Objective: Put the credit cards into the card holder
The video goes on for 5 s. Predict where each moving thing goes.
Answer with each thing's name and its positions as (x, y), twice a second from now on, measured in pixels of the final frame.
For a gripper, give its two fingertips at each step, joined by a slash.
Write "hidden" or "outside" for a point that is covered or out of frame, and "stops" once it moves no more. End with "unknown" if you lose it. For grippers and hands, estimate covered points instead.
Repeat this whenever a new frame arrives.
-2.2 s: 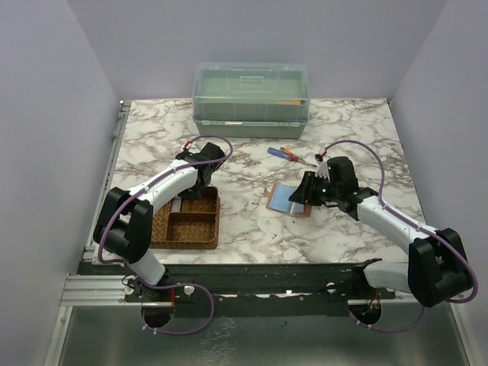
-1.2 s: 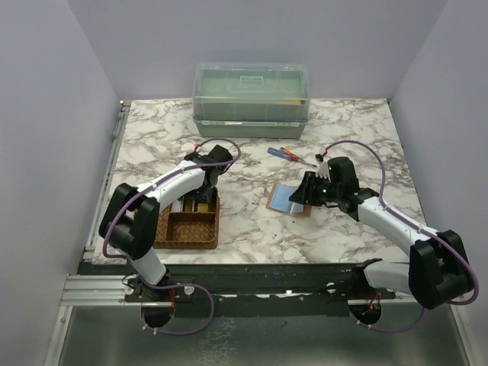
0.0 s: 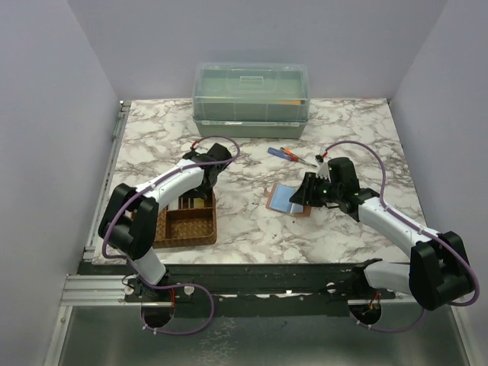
gold credit card with black stripe: (198, 202) (201, 185) (232, 164) (266, 159) (277, 164) (280, 168) (289, 186) (298, 200) (299, 203) stops
robot's left gripper: (182, 195)/(182, 195) (182, 189)/(182, 189) (223, 152)/(223, 152) (266, 157)/(266, 157) (273, 158)/(273, 158) (274, 164)/(274, 164) (266, 172)/(275, 169) (278, 192)/(283, 190) (276, 198)/(278, 198) stops
robot's right gripper: (290, 199)/(297, 200) (291, 201)/(298, 202) (287, 195)/(296, 197) (279, 183)/(283, 184) (283, 180)/(283, 180) (282, 176)/(282, 176) (292, 187)/(292, 187) (299, 205)/(299, 205) (301, 209)/(301, 209) stops

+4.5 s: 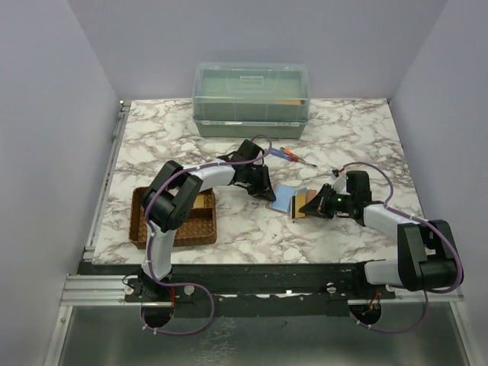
gold credit card with black stripe: (299, 205) (298, 206) (297, 207) (296, 204) (295, 201) (295, 200) (294, 201) (293, 200) (290, 200) (285, 199) (286, 198)
robot's right gripper: (301, 210)/(301, 210) (300, 211)/(300, 211) (300, 211)/(300, 211) (298, 208)/(298, 208) (297, 204)/(297, 204) (298, 204)/(298, 204) (295, 205)/(295, 205) (299, 204)/(301, 206) (294, 205)/(295, 206) (289, 203)/(290, 204) (292, 202)/(295, 204)

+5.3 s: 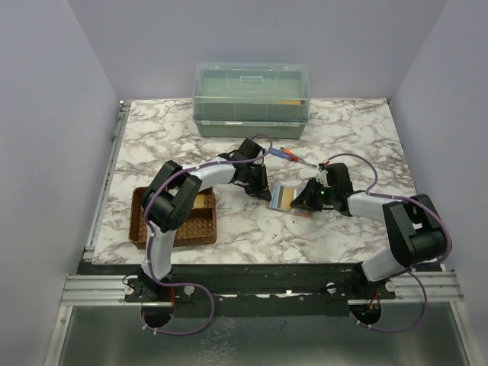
gold credit card with black stripe: (285, 198) (284, 197) (284, 198) (284, 197) (285, 198) (289, 198) hidden (300, 199) stops
robot's left gripper: (270, 198)/(271, 198) (271, 200)/(272, 200) (270, 191)/(275, 190) (273, 195)/(280, 194) (274, 199)/(280, 198) (284, 199)/(290, 199) (299, 208)/(307, 208) (263, 172)/(281, 178) (171, 182)/(197, 181) (171, 192)/(184, 192) (174, 197)/(184, 198)
robot's right gripper: (291, 204)/(292, 204) (289, 204)/(290, 204) (290, 205)/(290, 205) (289, 204)/(289, 204) (289, 204)/(289, 204) (298, 203)/(299, 204) (315, 191)/(318, 193) (313, 195)/(318, 197) (309, 198)/(315, 200) stops

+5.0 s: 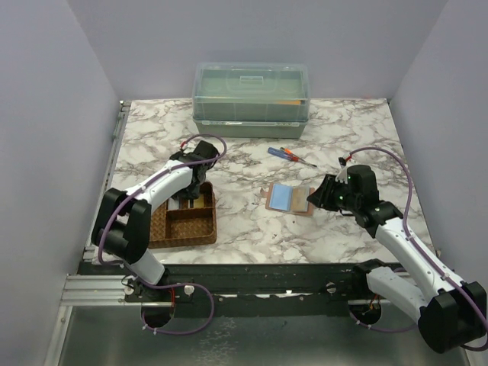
pale silver credit card: (174, 200) (173, 200) (173, 199) (180, 194) (207, 181) (261, 171) (282, 175) (292, 184) (296, 196) (295, 203) (294, 202)
robot's left gripper: (174, 197)/(184, 198) (172, 195)/(179, 195) (174, 193)/(175, 194) (176, 188)/(176, 188) (209, 157)/(209, 157) (263, 159)/(263, 159) (282, 167)/(282, 167) (273, 174)/(279, 171) (278, 200)/(280, 200) (274, 200)/(274, 200) (273, 200)/(274, 200)
robot's right gripper: (308, 198)/(314, 199) (308, 198)/(313, 199) (308, 198)/(313, 199) (307, 199)/(313, 200) (302, 201)/(308, 203) (287, 184)/(293, 188) (285, 184)/(285, 186) (293, 181)/(293, 181) (300, 204)/(300, 204) (296, 211)/(296, 211) (295, 210)/(295, 210)

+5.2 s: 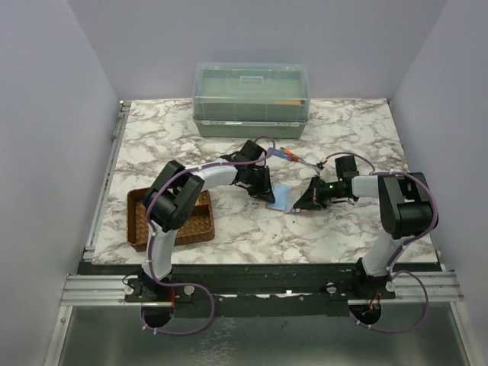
pale silver credit card: (294, 201) (292, 199) (290, 198) (286, 198) stops
robot's left gripper: (273, 200)/(274, 200) (273, 200)/(274, 200) (273, 200)/(273, 199) (270, 198)/(270, 198) (269, 199)/(270, 198) (269, 194)/(273, 194) (273, 193)/(277, 193) (276, 193)/(279, 193) (278, 196)/(284, 195) (278, 200)/(286, 199) (276, 200)/(285, 199)

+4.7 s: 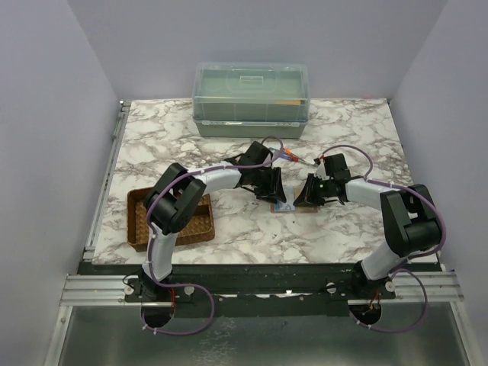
pale silver credit card: (284, 198) (284, 198) (284, 198) (284, 198) (284, 198) (284, 198) (282, 198) (282, 199) (282, 199) (284, 201) (299, 203)
robot's left gripper: (278, 201)/(286, 200) (275, 200)/(285, 199) (279, 199)/(285, 198) (277, 200)/(285, 199) (275, 200)/(284, 199) (278, 199)/(286, 198) (278, 199)/(286, 198) (274, 201)/(284, 200) (275, 201)/(285, 199) (278, 198)/(287, 197) (303, 197)/(312, 197)
robot's right gripper: (295, 203)/(295, 203) (295, 203)/(295, 203) (295, 203)/(295, 203) (295, 203)/(295, 203) (295, 203)/(295, 203) (294, 203)/(294, 203) (291, 204)/(291, 204) (290, 205)/(290, 205) (290, 206)/(290, 206) (290, 205)/(290, 205) (313, 187)/(319, 188)

